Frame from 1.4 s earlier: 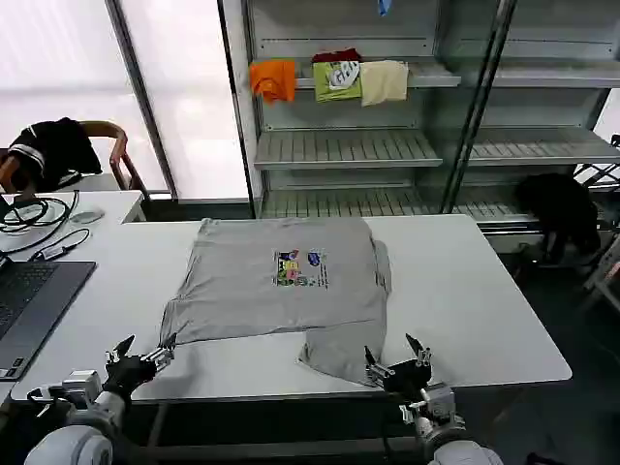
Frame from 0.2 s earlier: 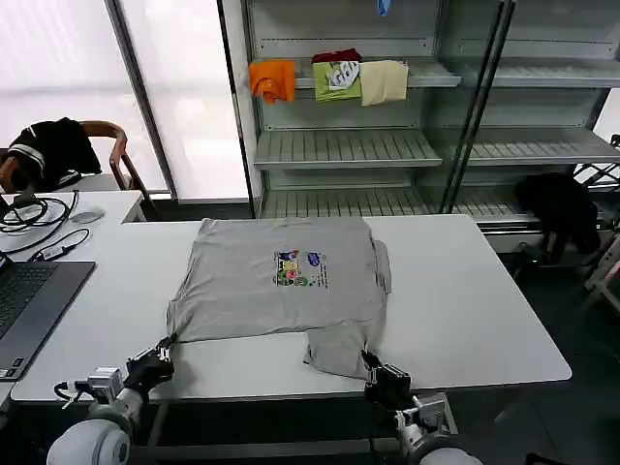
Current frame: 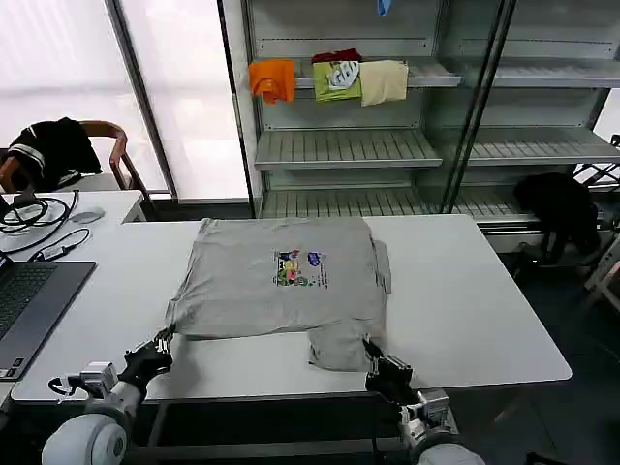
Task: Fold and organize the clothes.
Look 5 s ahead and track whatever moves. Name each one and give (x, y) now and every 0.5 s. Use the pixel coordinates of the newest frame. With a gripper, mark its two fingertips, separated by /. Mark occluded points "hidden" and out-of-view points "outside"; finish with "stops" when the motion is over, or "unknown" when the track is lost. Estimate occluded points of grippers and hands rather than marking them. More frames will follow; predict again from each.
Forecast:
gray printed shirt: (288, 283) (287, 272) (287, 261) (287, 257) (287, 257) (287, 257) (287, 257) (287, 257) (284, 259) (283, 280) (282, 307)
robot's left gripper: (172, 322)/(172, 322) (175, 280)/(175, 280) (179, 261)/(179, 261) (169, 266)/(197, 261) (166, 266)/(194, 262) (167, 282)/(196, 280) (170, 289)/(198, 288) (184, 291)/(185, 291) (183, 290)/(183, 290) (172, 317)/(172, 317) (157, 363)/(157, 363)
robot's right gripper: (367, 325)/(367, 325) (361, 266)/(361, 266) (348, 238)/(348, 238) (349, 225)/(349, 225) (341, 223)/(368, 220) (343, 255)/(371, 252) (379, 277)/(379, 277) (378, 281)/(378, 281) (376, 283)/(376, 283) (382, 314)/(382, 314) (390, 355)/(390, 355)

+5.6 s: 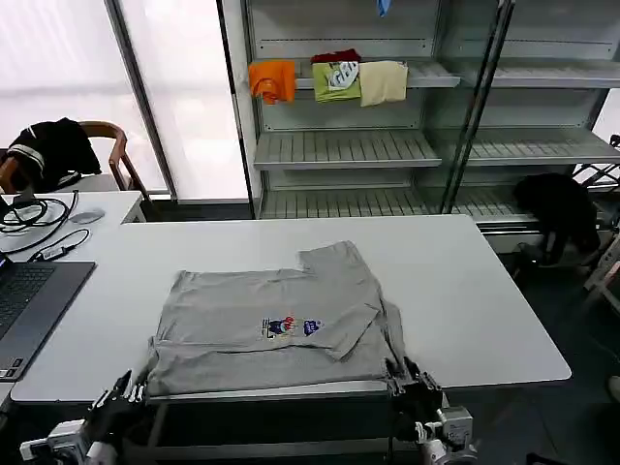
gray printed shirt: (280, 328) (280, 328) (280, 328) (280, 328) (280, 328) (279, 328) (278, 327) (275, 329) (273, 341) (272, 347) (271, 349)
robot's left gripper: (117, 375)/(159, 367) (129, 314)/(167, 309) (162, 265)/(192, 265) (167, 266)/(195, 267) (183, 271)/(184, 271) (184, 273)/(184, 273) (180, 258)/(180, 258) (181, 262)/(181, 262) (170, 280)/(170, 280) (166, 306)/(166, 306) (159, 319)/(160, 319)
robot's right gripper: (377, 352)/(414, 347) (361, 283)/(395, 278) (343, 238)/(371, 234) (337, 241)/(363, 238) (349, 245)/(349, 245) (347, 247)/(347, 247) (343, 236)/(343, 236) (350, 250)/(350, 250) (363, 280)/(363, 280) (369, 301)/(369, 301) (359, 318)/(390, 312)

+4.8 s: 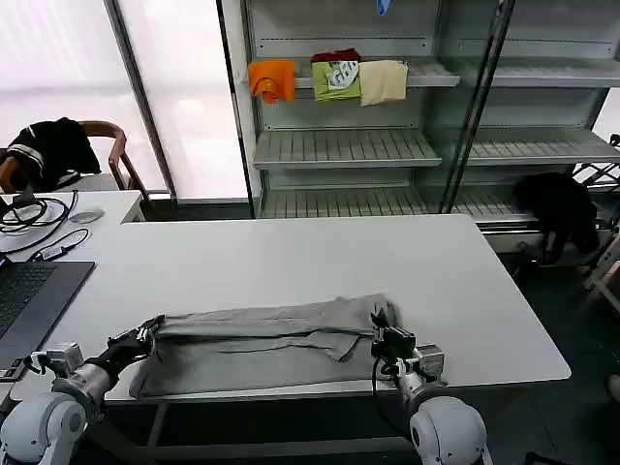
gray printed shirt: (271, 349) (271, 349) (271, 349) (264, 346) (222, 339) (180, 332) (186, 332) (215, 337) stops
robot's left gripper: (161, 315)/(162, 315) (143, 326)/(174, 326) (151, 337)/(164, 336) (162, 342)/(162, 342) (160, 335)/(160, 335) (61, 291)/(61, 291) (121, 277)/(121, 277) (209, 292)/(209, 292) (234, 305)/(268, 313) (211, 288)/(247, 293) (135, 307)/(169, 307)
robot's right gripper: (373, 311)/(373, 311) (367, 321)/(400, 314) (377, 273)/(413, 270) (378, 256)/(415, 255) (381, 255)/(416, 254) (374, 257)/(409, 255) (379, 268)/(413, 266) (378, 271)/(412, 268) (377, 273)/(410, 269) (370, 274)/(404, 270) (370, 273)/(404, 269)

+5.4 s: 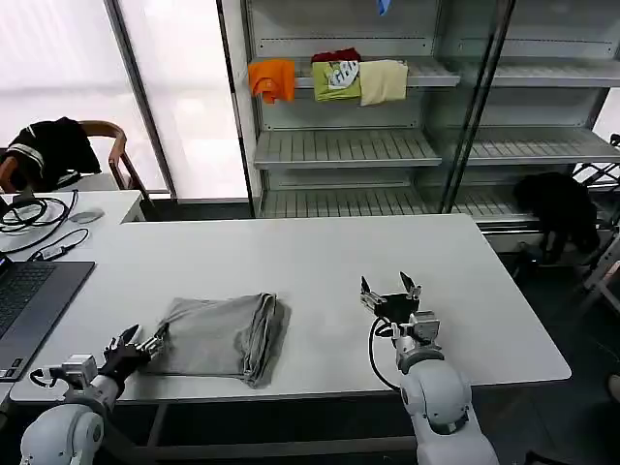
gray printed shirt: (216, 338) (218, 338) (188, 334) (123, 317) (78, 304) (139, 315) (208, 315) (236, 314) (237, 314) (239, 314) (246, 316)
robot's left gripper: (142, 323)/(160, 322) (161, 330)/(162, 330) (163, 323)/(163, 323) (82, 294)/(82, 294) (25, 242)/(25, 242) (177, 296)/(178, 296) (248, 289)/(279, 294) (300, 290)/(332, 296) (227, 275)/(260, 277) (132, 272)/(167, 269) (97, 279)/(134, 274)
robot's right gripper: (365, 273)/(398, 268) (366, 274)/(399, 270) (369, 275)/(401, 272) (368, 276)/(400, 272) (373, 282)/(405, 279) (381, 290)/(413, 287) (369, 279)/(401, 275) (341, 272)/(372, 269) (289, 293)/(317, 291) (286, 313)/(286, 313) (290, 317)/(290, 317)

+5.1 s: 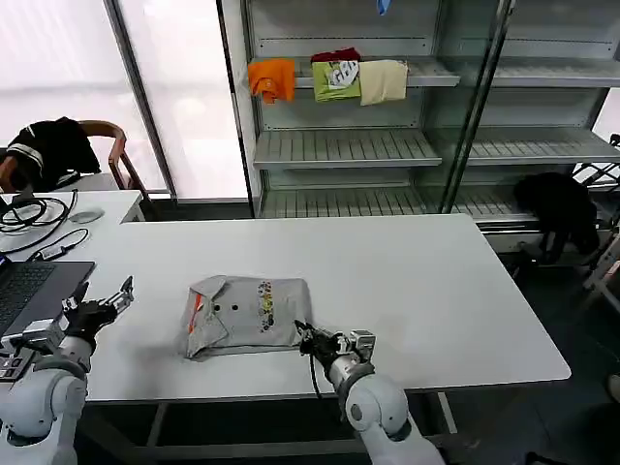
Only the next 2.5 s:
gray printed shirt: (247, 316) (269, 318) (286, 320) stops
robot's left gripper: (94, 280)/(131, 275) (90, 285)/(127, 279) (106, 287)/(141, 281) (106, 294)/(141, 286) stops
robot's right gripper: (293, 318)/(293, 318) (314, 326)/(341, 325) (343, 305)/(374, 296) (386, 285)/(418, 275) (396, 277)/(428, 266) (390, 278)/(422, 266)

